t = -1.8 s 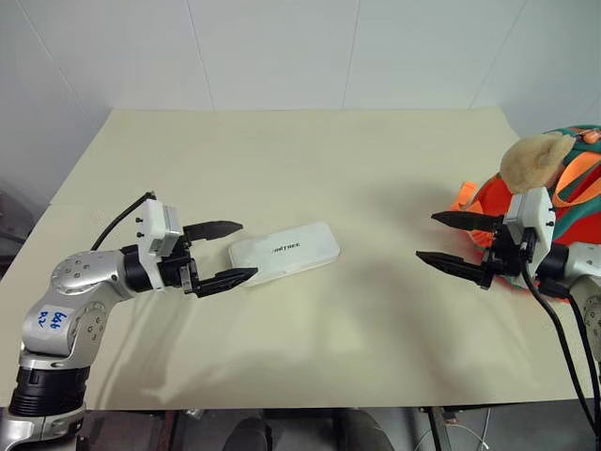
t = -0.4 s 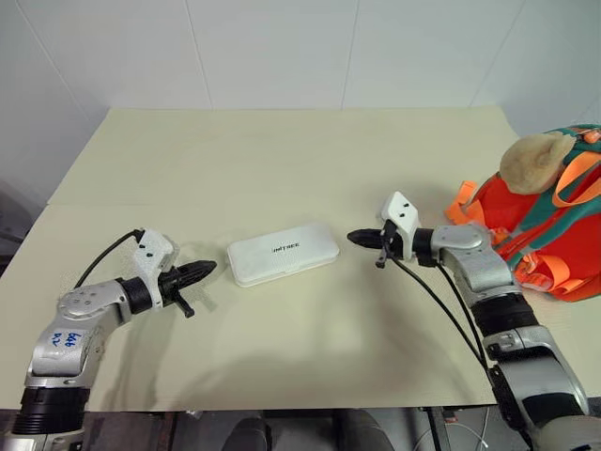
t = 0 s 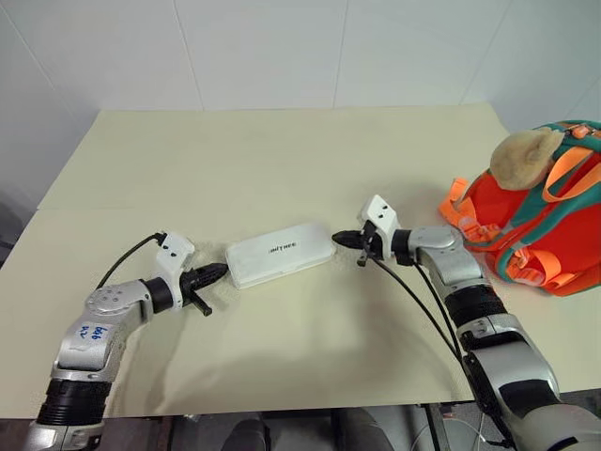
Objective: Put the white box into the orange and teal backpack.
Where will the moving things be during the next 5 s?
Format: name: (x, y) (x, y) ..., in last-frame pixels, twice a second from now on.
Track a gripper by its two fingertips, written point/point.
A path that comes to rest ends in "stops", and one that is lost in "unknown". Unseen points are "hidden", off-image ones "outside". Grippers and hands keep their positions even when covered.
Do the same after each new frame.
white box: (282, 255) (287, 254) (291, 253) (291, 253) (291, 253) (286, 256) (280, 260) (279, 261) (278, 262) (284, 263) (300, 266)
left gripper: (229, 268)/(227, 266) (239, 272)/(237, 270) (243, 274)/(241, 272) (244, 275)/(242, 273) (243, 275)/(241, 273) (245, 276)/(243, 274) (244, 279)/(242, 277) (237, 281)/(236, 279) (230, 283)/(228, 281) (233, 285)/(231, 284) (247, 287)/(245, 285)
right gripper: (332, 238)/(332, 236) (324, 254)/(325, 252) (337, 237)/(338, 235) (338, 230)/(339, 228) (340, 232)/(341, 231) (334, 243)/(335, 241) (336, 247)/(337, 245) (335, 248)/(336, 246) (333, 249)/(333, 247) (337, 251)/(338, 249) (356, 262)/(356, 260)

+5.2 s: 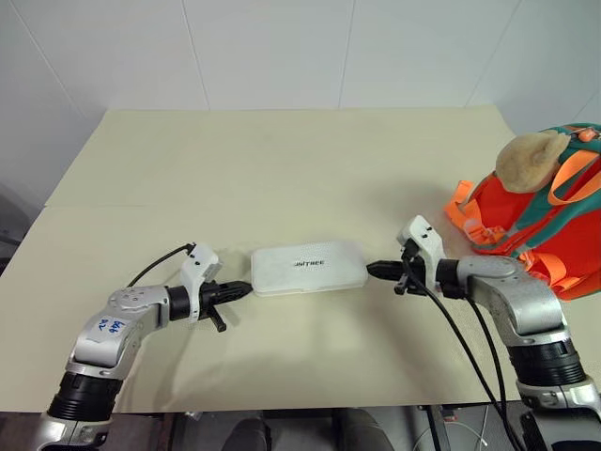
white box: (309, 268) (317, 276) (319, 280) (319, 280) (319, 280) (319, 280) (319, 280) (310, 281) (306, 284) (307, 279) (298, 266)
left gripper: (254, 288)/(252, 286) (259, 288)/(257, 287) (262, 295)/(260, 293) (225, 288)/(218, 277) (241, 288)/(231, 286) (260, 281)/(250, 283) (271, 288)/(260, 288) (282, 287)/(270, 289) (281, 291)/(269, 296) (286, 285)/(275, 290) (278, 280)/(269, 281)
right gripper: (365, 269)/(366, 267) (375, 284)/(376, 282) (376, 283)/(377, 281) (401, 289)/(408, 279) (378, 268)/(391, 268) (362, 269)/(376, 269) (358, 276)/(370, 276) (346, 282)/(359, 281) (346, 294)/(359, 291) (351, 302)/(367, 294) (362, 307)/(376, 296)

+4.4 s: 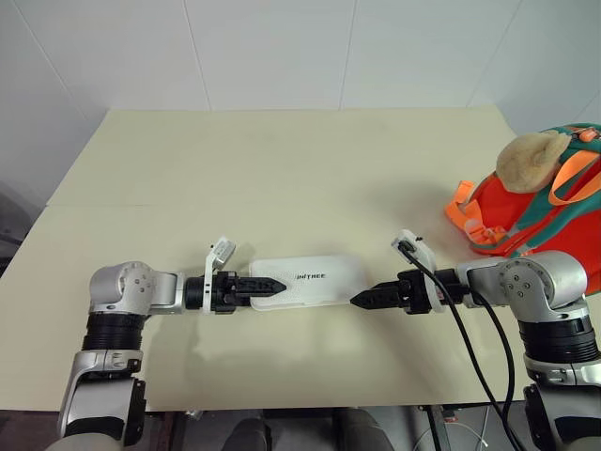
white box: (309, 282) (300, 269) (290, 255) (281, 222) (300, 217) (298, 222) (294, 225) (282, 221) (260, 216) (233, 213) (212, 206)
orange and teal backpack: (550, 212) (550, 212) (550, 212) (550, 212) (550, 212) (550, 212) (550, 212) (545, 205) (510, 200) (450, 212) (405, 223)
beige plush zipper charm: (531, 162) (531, 162) (531, 162) (531, 162) (531, 162) (531, 162) (531, 162) (514, 150) (471, 148) (417, 177) (376, 205)
left gripper: (287, 287)/(276, 291) (280, 281)/(270, 283) (272, 275)/(264, 275) (267, 252)/(259, 253) (279, 250)/(271, 251) (276, 254)/(268, 254) (272, 257)/(264, 256) (263, 254)/(255, 254) (244, 249)/(237, 249) (223, 246)/(216, 245) (207, 240)/(200, 239)
right gripper: (349, 301)/(365, 294) (360, 306)/(374, 296) (370, 312)/(383, 298) (410, 272)/(436, 259) (481, 248)/(525, 241) (515, 243)/(562, 241) (507, 220)/(552, 221) (489, 202)/(527, 204) (454, 207)/(483, 209) (419, 239)/(440, 237) (392, 267)/(406, 261)

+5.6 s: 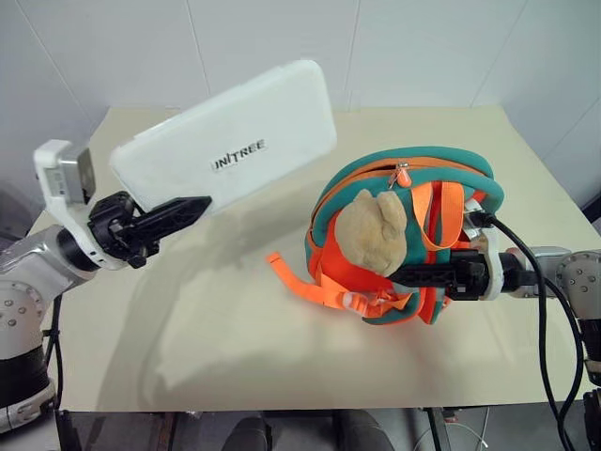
white box: (226, 146) (257, 172) (262, 164) (285, 182) (326, 197) hidden hidden hidden hidden hidden hidden
orange and teal backpack: (398, 231) (395, 235) (394, 235) (396, 234) (396, 237) (397, 238) (398, 239) (395, 240) (389, 240) stops
beige plush zipper charm: (372, 234) (360, 238) (358, 236) (362, 236) (371, 248) (370, 248) (366, 246) (365, 247) (362, 249) (352, 249) (349, 254)
left gripper: (212, 199)/(204, 196) (235, 214)/(227, 210) (237, 202)/(230, 195) (253, 210)/(250, 193) (295, 220)/(297, 200) (327, 224)/(332, 202) (347, 231)/(354, 207) (355, 240)/(368, 205) (346, 255)/(356, 204) (346, 265)/(356, 205) (352, 279)/(361, 214)
right gripper: (386, 276)/(397, 271) (377, 281)/(388, 276) (371, 279)/(382, 275) (369, 283)/(380, 279) (373, 288)/(384, 283) (369, 289)/(380, 285) (361, 289)/(372, 285) (354, 291)/(365, 287) stops

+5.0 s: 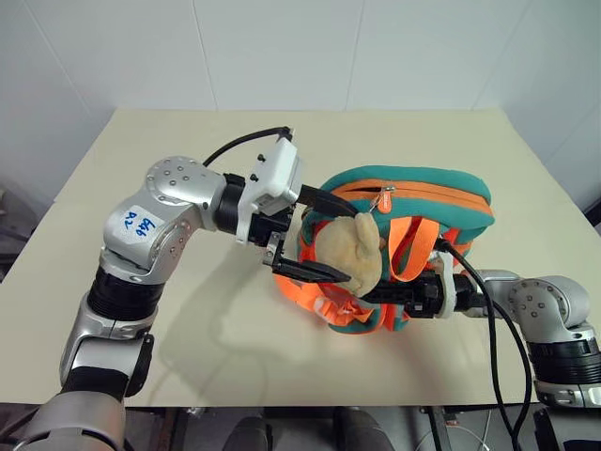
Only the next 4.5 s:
orange and teal backpack: (390, 243) (386, 242) (384, 241) (382, 241) (383, 240) (387, 244) (390, 241) (388, 233) stops
beige plush zipper charm: (349, 254) (364, 250) (348, 229) (270, 205) (275, 215) (281, 235) (283, 235) (280, 225) (270, 254) (272, 244)
left gripper: (352, 279)/(361, 214) (359, 278)/(367, 237) (340, 252)/(344, 238) (266, 225)/(268, 213) (275, 232)/(276, 223) (284, 250)/(285, 241) (279, 263)/(280, 244) (255, 283)/(257, 240) (254, 286)/(249, 239) (233, 300)/(224, 251)
right gripper: (354, 294)/(365, 289) (345, 289)/(356, 285) (343, 287)/(355, 284) (342, 291)/(353, 287) (343, 293)/(354, 289) (343, 295)/(354, 291) (352, 290)/(366, 280) (378, 283)/(399, 258) (428, 297)/(437, 261) (460, 282)/(465, 245)

